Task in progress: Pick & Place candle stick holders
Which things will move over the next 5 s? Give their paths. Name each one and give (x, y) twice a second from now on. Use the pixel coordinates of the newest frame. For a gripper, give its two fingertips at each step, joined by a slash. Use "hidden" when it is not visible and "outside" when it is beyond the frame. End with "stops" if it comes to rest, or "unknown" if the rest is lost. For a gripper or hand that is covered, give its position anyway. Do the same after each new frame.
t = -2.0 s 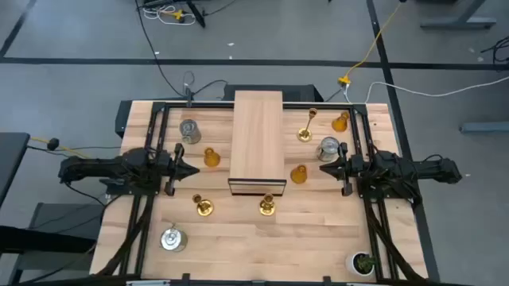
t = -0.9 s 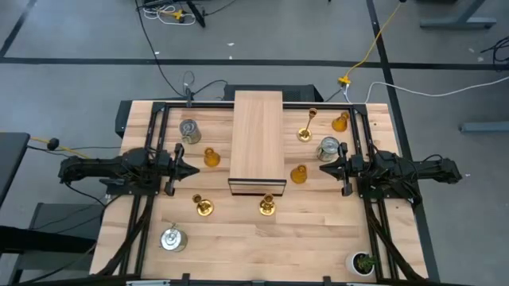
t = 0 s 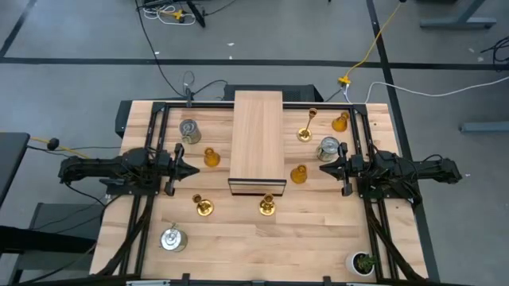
robot's left gripper: (199, 171)/(199, 171) (199, 171)/(199, 171) (199, 171)/(199, 171) (197, 165)/(197, 165) (190, 159)/(190, 159) (182, 154)/(182, 154) (183, 147)/(183, 147) (190, 137)/(190, 137) (199, 136)/(199, 136) (204, 138)/(204, 139) (205, 135)/(205, 135)

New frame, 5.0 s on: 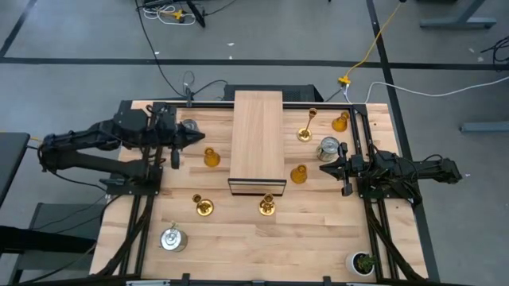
robot's left gripper: (205, 135)/(205, 135) (203, 120)/(203, 120) (197, 107)/(197, 107) (196, 104)/(196, 105) (195, 101)/(198, 104) (195, 97)/(204, 106) (195, 99)/(208, 111) (195, 99)/(209, 112) (195, 99)/(208, 112) (188, 104)/(203, 115) (182, 108)/(198, 118)

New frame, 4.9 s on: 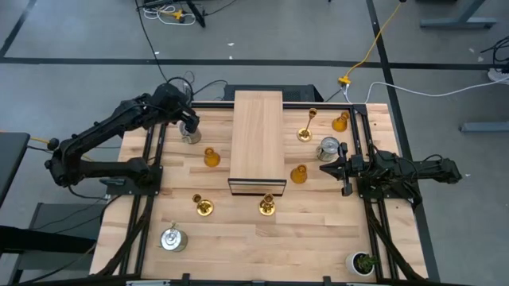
robot's left gripper: (184, 106)/(200, 117) (182, 115)/(198, 124) (179, 119)/(195, 127) (181, 123)/(197, 131) (181, 123)/(197, 131) (182, 121)/(198, 129) (182, 125)/(197, 133) stops

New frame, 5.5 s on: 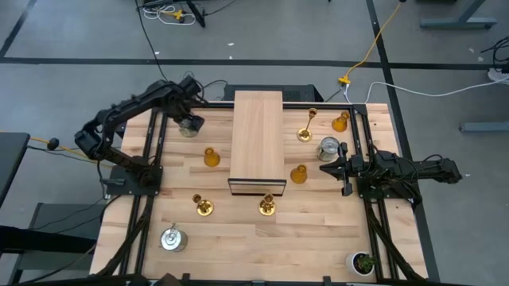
silver metal can: (188, 125) (190, 115) (195, 111) (201, 110) (208, 109) (215, 110) (232, 106) (245, 113) (254, 119) (257, 125) (258, 127)
robot's left gripper: (180, 118)/(196, 126) (183, 108)/(198, 117) (187, 104)/(202, 113) (194, 100)/(207, 112) (198, 100)/(211, 112) (204, 101)/(217, 113) (222, 94)/(232, 109) (235, 102)/(243, 119) (246, 106)/(254, 123) (252, 115)/(259, 132) (252, 115)/(258, 132)

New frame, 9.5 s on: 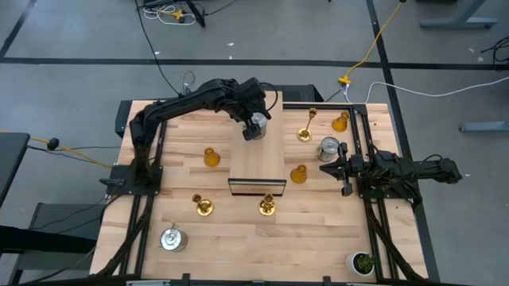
silver metal can: (256, 125) (256, 125) (256, 125) (256, 125) (256, 125) (256, 125) (256, 125) (256, 125) (261, 124) (265, 124) (268, 124)
robot's left gripper: (251, 112)/(258, 130) (242, 108)/(250, 126) (236, 107)/(243, 120) (234, 105)/(239, 114) (232, 107)/(234, 110) (230, 111)/(230, 111) (228, 122)/(228, 122) (241, 125)/(241, 125) (251, 122)/(251, 122) (253, 118)/(253, 118) (258, 118)/(258, 118)

